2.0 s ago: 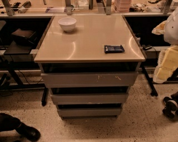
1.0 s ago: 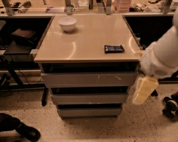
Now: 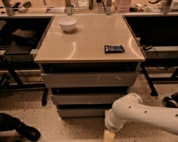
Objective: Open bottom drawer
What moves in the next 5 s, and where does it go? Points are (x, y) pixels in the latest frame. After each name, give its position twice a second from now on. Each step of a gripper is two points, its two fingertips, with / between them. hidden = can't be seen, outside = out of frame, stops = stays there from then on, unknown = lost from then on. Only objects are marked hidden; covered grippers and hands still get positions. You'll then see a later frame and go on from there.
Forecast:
robot gripper: (106, 111)/(107, 141) (105, 120)/(105, 141) (103, 128)/(103, 141) (105, 125)/(103, 141) (111, 117)/(106, 141) (110, 117)/(106, 141) (110, 115)/(105, 141) (111, 111)/(105, 139) (112, 110)/(105, 138) (110, 110)/(102, 135) (109, 109)/(99, 133)

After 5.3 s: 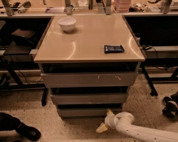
robot gripper: (108, 109)/(97, 132) (103, 107)/(94, 129) (102, 106)/(94, 128) (103, 105)/(96, 128) (105, 105)/(98, 128) (100, 104)/(94, 124) (98, 104)/(93, 124) (97, 106)/(93, 119) (96, 107)/(93, 116) (95, 109)/(94, 115) (95, 110)/(94, 116)

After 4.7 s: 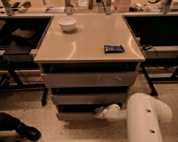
gray drawer: (90, 112) (90, 113) (90, 113) (90, 114) (90, 114) (90, 115) (90, 116) (90, 117) (90, 118) (90, 119) (90, 120)
robot gripper: (95, 110)/(94, 116) (95, 111)/(94, 117) (96, 112)/(95, 118) (96, 114)/(95, 119) (97, 115)/(95, 121) (97, 116)/(96, 122) (97, 116)/(95, 123) (97, 119)/(96, 125) (97, 121)/(96, 127) (97, 124)/(96, 130) (98, 125)/(96, 132)

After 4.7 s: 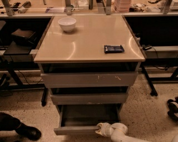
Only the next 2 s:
robot gripper: (97, 125)/(96, 131) (98, 126)/(96, 132) (97, 128)/(95, 135) (97, 130)/(95, 137) (97, 130)/(95, 137)

